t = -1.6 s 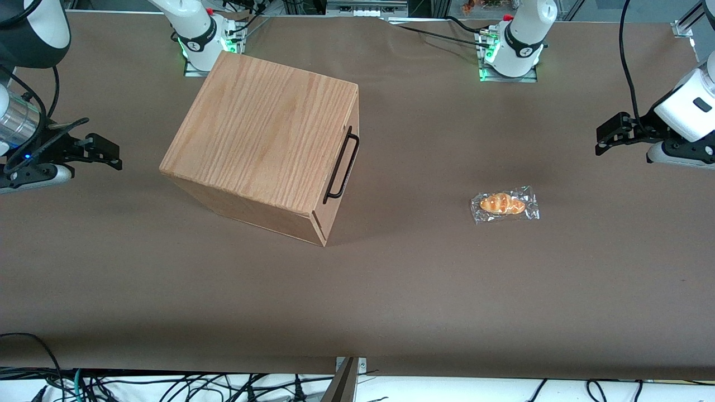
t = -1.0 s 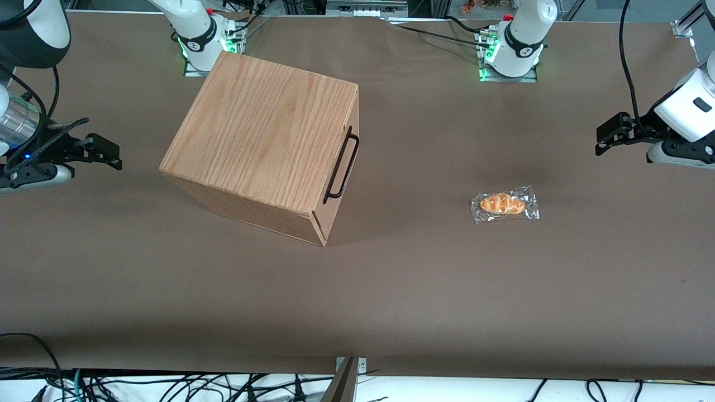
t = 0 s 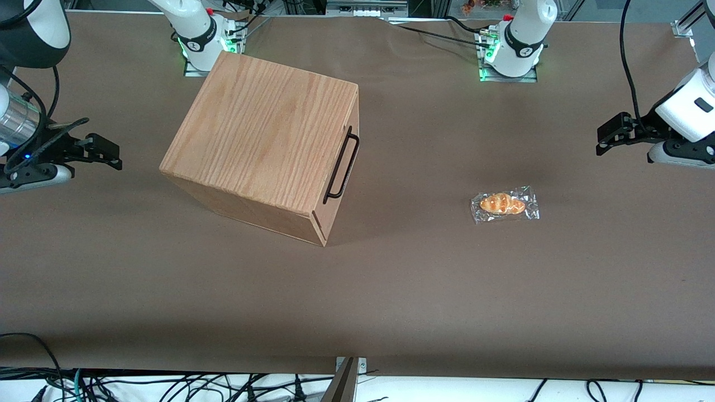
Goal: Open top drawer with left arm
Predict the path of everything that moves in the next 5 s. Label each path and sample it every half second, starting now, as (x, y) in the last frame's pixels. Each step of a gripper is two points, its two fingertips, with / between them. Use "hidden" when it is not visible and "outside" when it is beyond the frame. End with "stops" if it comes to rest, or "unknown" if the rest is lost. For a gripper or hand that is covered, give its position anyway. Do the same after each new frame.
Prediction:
wooden top drawer with black handle: (280, 152) (280, 152) (280, 152) (280, 152) (280, 152) (280, 152) (280, 152) (281, 152) (290, 154) (311, 160) (324, 163)
gripper: (600, 151)/(647, 157) (600, 151)/(648, 157) (592, 153)/(639, 160) (512, 163)/(549, 176) (426, 164)/(459, 183) (369, 169)/(400, 186) (348, 167)/(377, 184) (341, 172)/(370, 187) (349, 181)/(378, 196) (369, 199)/(399, 210) (378, 205)/(408, 215)

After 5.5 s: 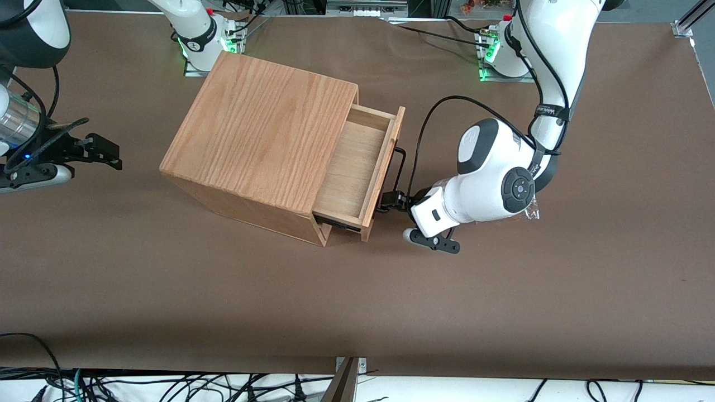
gripper: (382, 206)/(412, 216) (383, 206)/(413, 215) (386, 203)/(416, 213) (405, 202)/(435, 211) (472, 208)/(503, 213) (538, 193)/(575, 200) (608, 186)/(648, 196) (614, 155)/(660, 165) (616, 130)/(665, 141) (608, 138)/(657, 149) (612, 143)/(662, 153)

